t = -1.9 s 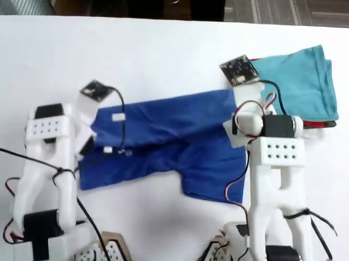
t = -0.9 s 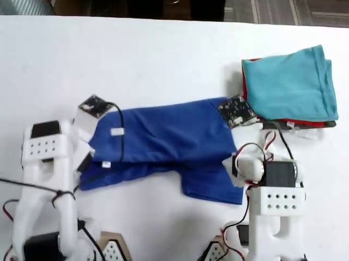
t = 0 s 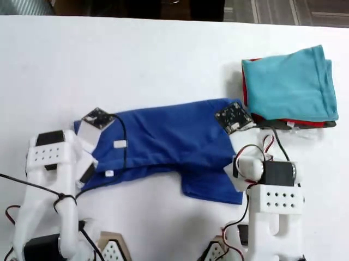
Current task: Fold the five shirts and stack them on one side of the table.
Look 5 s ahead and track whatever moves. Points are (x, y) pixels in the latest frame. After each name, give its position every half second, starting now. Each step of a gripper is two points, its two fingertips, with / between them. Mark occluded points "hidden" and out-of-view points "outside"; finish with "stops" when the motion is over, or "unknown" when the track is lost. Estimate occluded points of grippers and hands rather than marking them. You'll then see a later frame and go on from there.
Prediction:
blue shirt: (164, 148) (164, 148) (164, 148) (164, 148) (164, 148) (163, 145) (161, 141) (159, 138) stops
left gripper: (80, 178)/(75, 178) (82, 181)/(75, 181) (83, 176)/(72, 175) (84, 166)/(70, 164) (92, 142)/(79, 141) (89, 126)/(81, 126) (87, 113)/(82, 113) (87, 110)/(80, 110) (89, 130)/(80, 129) (93, 148)/(84, 148) (93, 148)/(85, 148)
right gripper: (229, 171)/(233, 173) (229, 175)/(236, 179) (228, 171)/(235, 175) (224, 161)/(232, 165) (211, 124)/(217, 128) (205, 113)/(211, 116) (206, 108)/(211, 111) (202, 119)/(208, 122) (190, 156)/(195, 160) (183, 179)/(188, 182) (182, 182)/(187, 184)

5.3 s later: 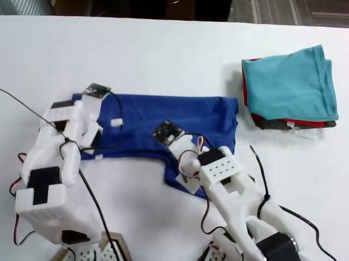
right gripper: (182, 181)/(187, 183) (183, 177)/(188, 180) (179, 187)/(184, 189) (172, 181)/(177, 183) (174, 176)/(179, 178) (183, 165)/(188, 167) (176, 173)/(181, 176) (179, 180)/(184, 183) (186, 163)/(191, 166) (196, 131)/(201, 134) (198, 112)/(203, 115)

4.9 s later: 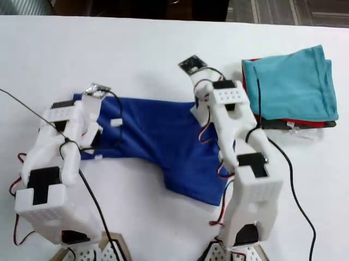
blue shirt: (159, 141) (160, 139) (160, 140) (160, 140) (160, 140) (160, 140) (160, 140) (160, 140) (159, 142) (157, 138) (155, 130)
right gripper: (196, 114)/(201, 117) (209, 102)/(214, 105) (199, 109)/(204, 111) (181, 169)/(188, 174) (174, 196)/(183, 203) (171, 185)/(181, 195) (170, 178)/(180, 190) (169, 177)/(178, 188) (169, 180)/(175, 186) (172, 162)/(176, 166) (175, 128)/(179, 131)

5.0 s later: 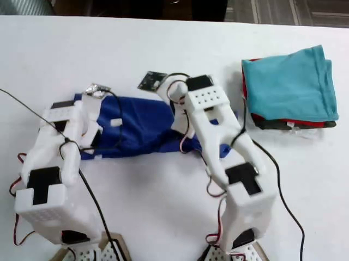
right gripper: (175, 128)/(179, 131) (188, 101)/(193, 104) (186, 123)/(191, 127) (200, 141)/(205, 144) (208, 127)/(213, 130) (197, 122)/(202, 125) (182, 122)/(187, 125) (167, 122)/(172, 125) (163, 125)/(168, 128) (156, 129)/(161, 132) (178, 126)/(183, 129)

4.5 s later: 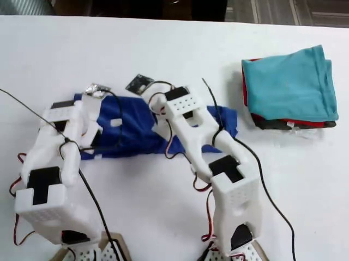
blue shirt: (153, 128) (153, 129) (153, 129) (153, 129) (153, 129) (153, 129) (153, 129) (153, 129) (149, 128) (133, 128) (108, 129)
left gripper: (93, 148)/(85, 148) (93, 148)/(85, 148) (93, 148)/(85, 148) (93, 148)/(85, 148) (94, 148)/(85, 148) (90, 141)/(79, 142) (75, 123)/(58, 122) (83, 135)/(64, 133) (78, 134)/(65, 132) (65, 129)/(60, 128) (49, 126)/(44, 126)
right gripper: (156, 129)/(161, 132) (178, 126)/(183, 129) (201, 124)/(206, 127) (220, 123)/(225, 126) (227, 120)/(232, 123) (237, 113)/(242, 116) (247, 118)/(253, 122) (264, 129)/(270, 132) (264, 130)/(270, 133) (261, 140)/(267, 143) (253, 164)/(259, 167)

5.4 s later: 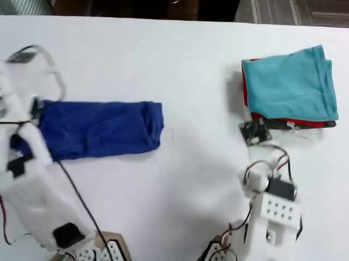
blue shirt: (88, 129) (112, 129) (121, 128) (122, 127) (122, 127) (122, 127) (122, 127) (122, 127) (122, 127) (126, 127) (129, 126)
left gripper: (36, 123)/(31, 124) (110, 116)/(105, 115) (139, 123)/(133, 121) (152, 122)/(135, 119) (92, 111)/(76, 110) outside outside outside (31, 216)/(24, 219) stops
right gripper: (247, 183)/(253, 186) (249, 199)/(255, 201) (250, 203)/(256, 205) (250, 203)/(256, 205) (241, 193)/(248, 195) (226, 185)/(234, 184) (187, 140)/(197, 135) (154, 124)/(163, 122) (124, 119)/(132, 121) (140, 104)/(146, 106) (148, 92)/(154, 95)

